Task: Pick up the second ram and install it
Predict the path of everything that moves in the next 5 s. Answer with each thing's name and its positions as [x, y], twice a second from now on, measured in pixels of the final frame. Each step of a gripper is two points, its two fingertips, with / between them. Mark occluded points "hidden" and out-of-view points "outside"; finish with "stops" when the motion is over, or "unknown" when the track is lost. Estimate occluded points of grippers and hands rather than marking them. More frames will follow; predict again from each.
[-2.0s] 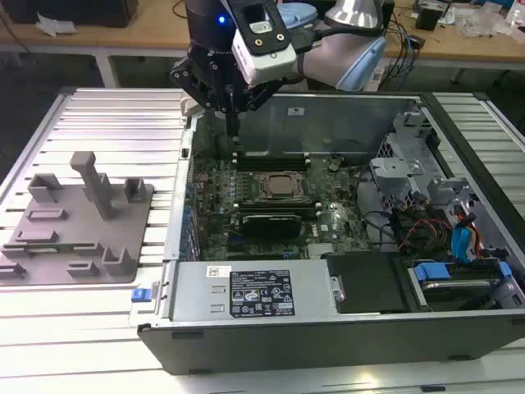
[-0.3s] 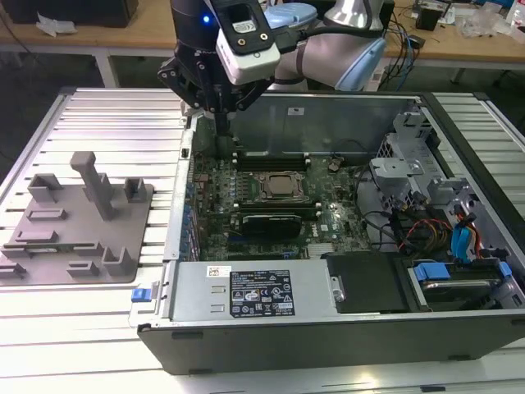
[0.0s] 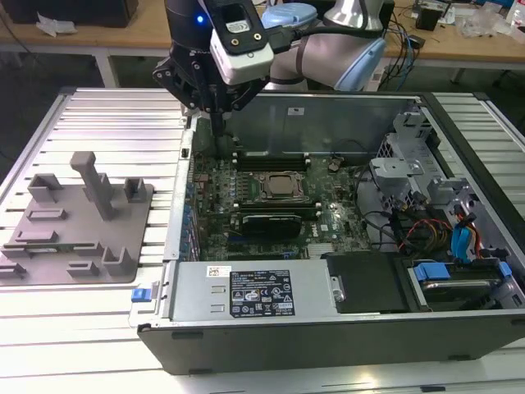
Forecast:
gripper: [219, 144]/[219, 144] [208, 144]/[208, 144] [198, 145]/[198, 145] [191, 145]/[191, 145] [183, 145]/[183, 145] [173, 145]/[173, 145] [162, 145]/[162, 145] [153, 145]/[153, 145] [136, 146]/[136, 146] [119, 146]/[119, 146] [104, 146]/[104, 146]

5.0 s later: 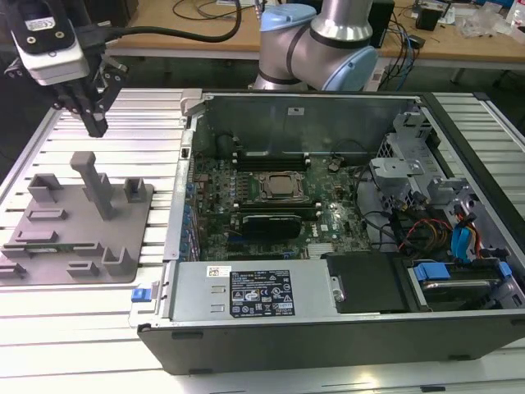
gripper: [104, 146]/[104, 146] [87, 146]/[87, 146] [77, 147]/[77, 147] [58, 147]/[58, 147] [41, 151]/[41, 151] [29, 155]/[29, 155] [21, 159]/[21, 159] [17, 170]/[17, 170] [16, 179]/[16, 179] [13, 185]/[13, 185] [13, 185]/[13, 185]

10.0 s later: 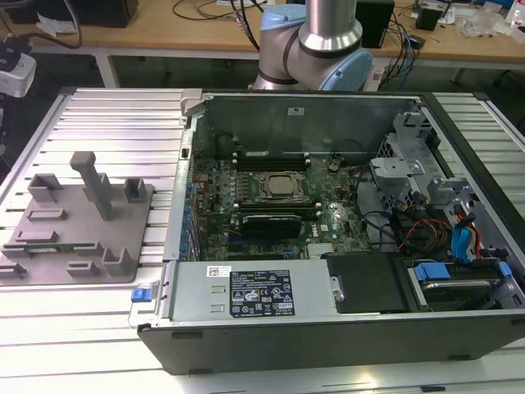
gripper: [4, 185]/[4, 185] [3, 186]/[3, 186] [3, 188]/[3, 188] [11, 198]/[11, 198] [15, 203]/[15, 203] [19, 209]/[19, 209] [23, 214]/[23, 214] [25, 219]/[25, 219] [25, 227]/[25, 227] [26, 231]/[26, 231] [31, 237]/[31, 237]

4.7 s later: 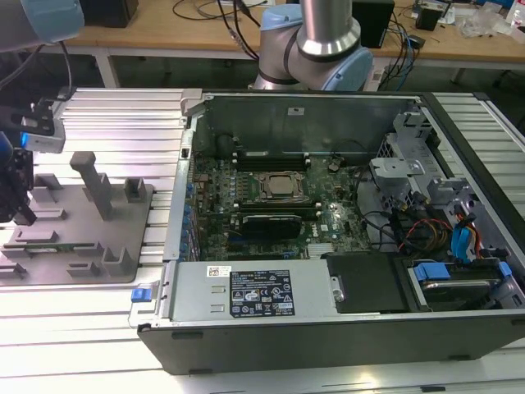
gripper: [27, 232]/[27, 232] [32, 238]/[32, 238] [33, 241]/[33, 241] [34, 246]/[34, 246] [35, 248]/[35, 248] [34, 250]/[34, 250] [36, 246]/[32, 254] [37, 247]/[33, 257] [40, 250]/[36, 261] stops

